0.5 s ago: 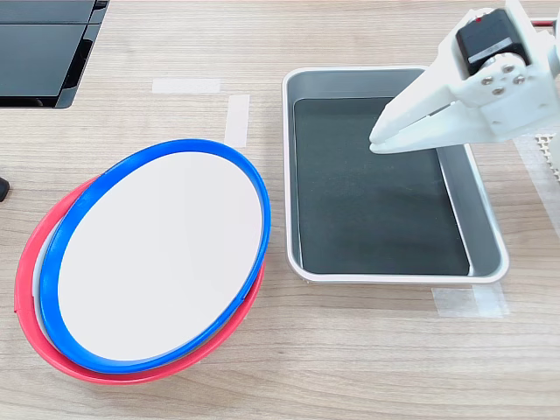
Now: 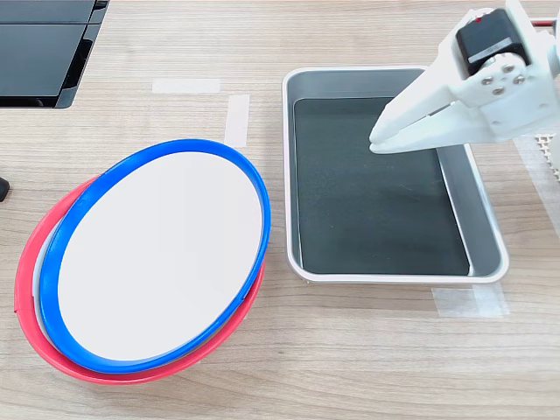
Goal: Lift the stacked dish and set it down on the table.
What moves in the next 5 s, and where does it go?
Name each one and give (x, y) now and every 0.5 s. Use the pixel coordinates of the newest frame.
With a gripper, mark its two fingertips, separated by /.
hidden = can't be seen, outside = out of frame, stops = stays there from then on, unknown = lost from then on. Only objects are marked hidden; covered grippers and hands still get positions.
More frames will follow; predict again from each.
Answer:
white bowl with blue rim: (154, 256) (154, 256) (154, 256) (154, 256) (154, 256) (153, 258) (141, 251) (122, 176) (153, 54) (171, 74) (168, 88)
gripper: (374, 82)/(374, 82) (374, 82)/(374, 82) (374, 82)/(374, 82) (377, 93)/(377, 93) (304, 104)/(325, 119) (237, 166)/(261, 172) (228, 189)/(229, 189) (214, 96)/(215, 96) outside/(236, 0) (230, 42)/(231, 42) (225, 65)/(226, 65)

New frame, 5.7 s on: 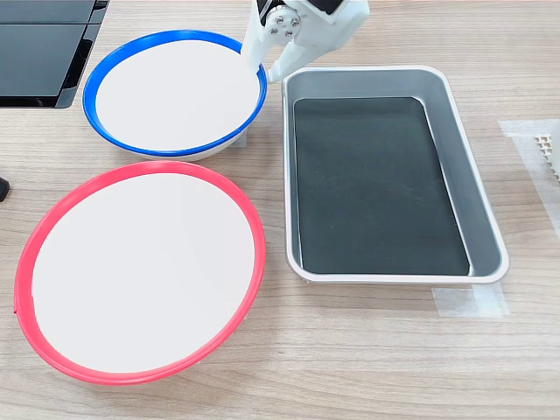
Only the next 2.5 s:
gripper: (242, 50)/(250, 54) outside (368, 61)/(369, 61) (374, 81)/(374, 81) stops

